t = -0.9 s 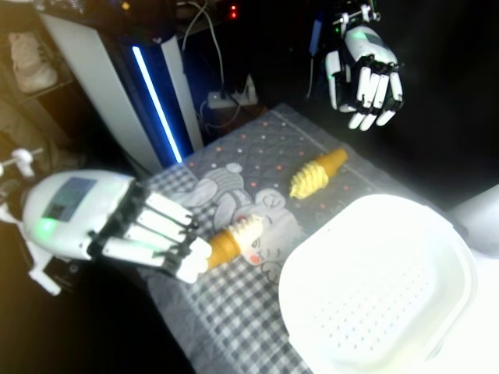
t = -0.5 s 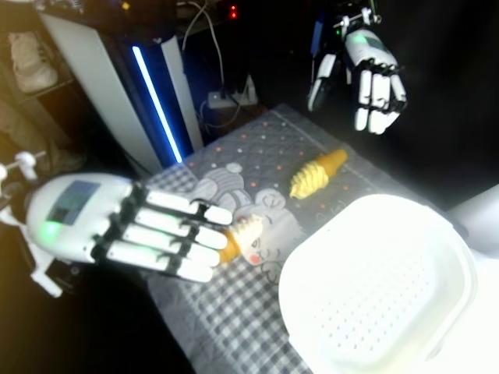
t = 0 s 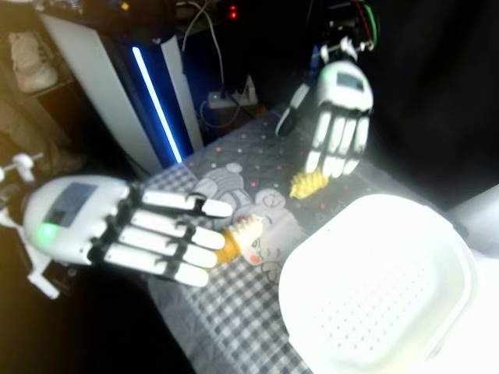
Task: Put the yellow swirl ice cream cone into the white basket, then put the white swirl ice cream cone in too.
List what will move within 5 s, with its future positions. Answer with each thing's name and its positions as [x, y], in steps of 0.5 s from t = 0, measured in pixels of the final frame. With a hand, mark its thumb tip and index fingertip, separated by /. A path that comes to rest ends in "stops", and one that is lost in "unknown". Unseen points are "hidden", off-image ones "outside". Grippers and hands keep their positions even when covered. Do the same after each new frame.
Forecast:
yellow swirl ice cream cone: [317, 174] [317, 175] [316, 174] [332, 174] [360, 175] [388, 176] [390, 246] [346, 263] stops
left robot hand: [168, 210]/[232, 210] [168, 210]/[232, 212] [171, 209]/[233, 210] [173, 210]/[235, 210] [174, 211]/[236, 213] [176, 212]/[237, 215] [189, 214]/[248, 218] [191, 207]/[251, 202] [201, 208]/[256, 197] [209, 221]/[257, 222] [216, 230]/[259, 238]
right robot hand: [279, 135]/[310, 172] [284, 150]/[305, 196] [303, 158]/[316, 199] [324, 162]/[343, 199] [346, 161]/[381, 198] [369, 160]/[419, 196] [373, 218]/[433, 266] [342, 195]/[411, 244] [316, 132]/[376, 152] [295, 111]/[355, 128] [294, 112]/[354, 129]

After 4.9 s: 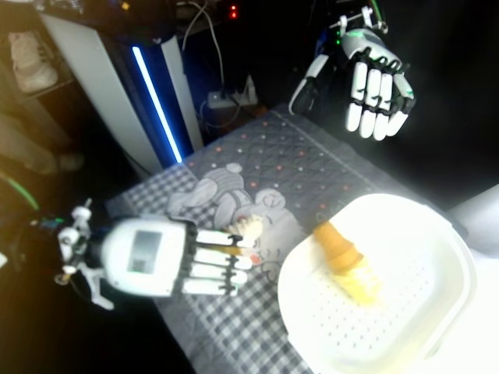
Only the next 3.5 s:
yellow swirl ice cream cone: [348, 263] [348, 263] [348, 263] [348, 263] [348, 263] hidden [357, 272] [357, 272]
white swirl ice cream cone: [229, 244] hidden [227, 242] [263, 234] [307, 224] [367, 324] [378, 340] [377, 339]
left robot hand: [211, 232]/[254, 242] [238, 222]/[279, 222] [230, 227]/[264, 234] [260, 222]/[302, 228] [300, 214]/[355, 218] [372, 242]/[442, 245] [352, 205]/[450, 187] [209, 151]/[284, 98]
right robot hand: [292, 113]/[351, 131] [302, 108]/[364, 122] [299, 109]/[358, 123] [298, 110]/[356, 125] [297, 112]/[355, 127] [295, 114]/[353, 132] [298, 108]/[359, 121] [305, 69]/[395, 82]

